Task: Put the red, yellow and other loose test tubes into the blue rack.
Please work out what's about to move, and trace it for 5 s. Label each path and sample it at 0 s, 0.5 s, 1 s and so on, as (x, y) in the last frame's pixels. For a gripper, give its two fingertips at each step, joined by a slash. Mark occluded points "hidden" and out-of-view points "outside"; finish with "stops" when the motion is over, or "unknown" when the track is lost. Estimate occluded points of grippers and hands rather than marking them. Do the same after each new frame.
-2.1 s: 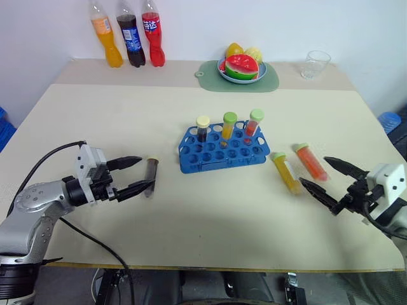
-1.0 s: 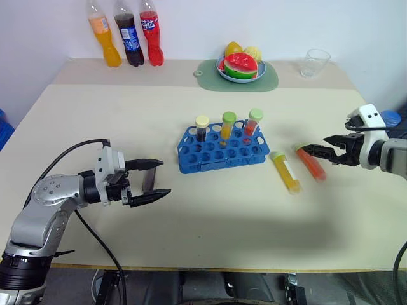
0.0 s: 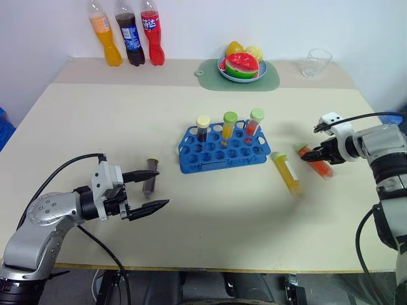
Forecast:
red test tube with green cap: (315, 161) (282, 136) (253, 131) (254, 131) (255, 132) (261, 140) (264, 145) (264, 145) (265, 146) (263, 145) (260, 145)
yellow test tube with green cap: (287, 173) (287, 173) (287, 173) (287, 173) hidden (287, 173) (287, 173) (288, 173) (288, 173) (270, 163) (248, 148)
left gripper: (160, 173)/(170, 200) (163, 166)/(172, 193) (165, 160)/(175, 187) (163, 160)/(174, 186) (163, 160)/(175, 186) (164, 159)/(176, 185) (166, 159)/(178, 185) (169, 161)/(180, 186) stops
right gripper: (300, 158)/(311, 154) (270, 133)/(283, 124) (243, 125)/(259, 119) (243, 124)/(259, 118) (245, 125)/(261, 121) (252, 134)/(268, 130) (259, 146)/(272, 143) (267, 157)/(277, 155) (275, 168)/(281, 167) (258, 164)/(269, 157) (238, 151)/(251, 141)

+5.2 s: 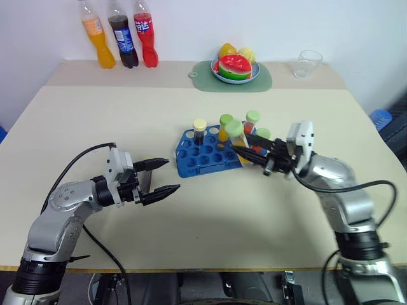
red test tube with green cap: (259, 145) (260, 144) (258, 143) (258, 143) (261, 144) (261, 146) (264, 146) (266, 146) stops
yellow test tube with green cap: (239, 142) (230, 138) (228, 139) (229, 144) (234, 149) (235, 149) (237, 150) (239, 150) stops
dark brown test tube with cream cap: (146, 179) (146, 179) (146, 179) (146, 179) (148, 178) (149, 178) (152, 177) (156, 175) (173, 118) (195, 122) (210, 139)
left gripper: (170, 160)/(181, 186) (167, 159)/(178, 184) (163, 158)/(175, 182) (152, 150)/(167, 170) (141, 144)/(155, 152) (148, 154)/(154, 152) (151, 159)/(159, 155) (155, 163)/(165, 157) (174, 100)/(182, 103) (198, 104)/(204, 110) (214, 122)/(220, 131)
right gripper: (231, 146)/(244, 135) (221, 138)/(236, 129) (219, 139)/(233, 131) (219, 147)/(236, 135) (234, 174)/(250, 148) (253, 192)/(257, 159) (250, 195)/(256, 161) (248, 198)/(254, 164) (241, 184)/(251, 154) (238, 182)/(252, 155) (237, 181)/(253, 155)

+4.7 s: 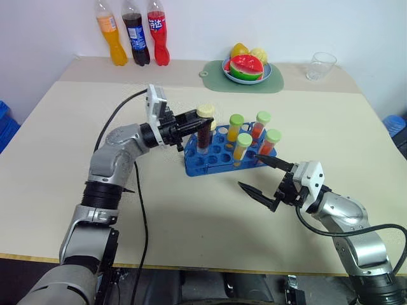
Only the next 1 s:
dark brown test tube with cream cap: (204, 130) (214, 145) (218, 147)
left gripper: (208, 112)/(214, 119) (218, 128)/(225, 139) (222, 135)/(230, 144)

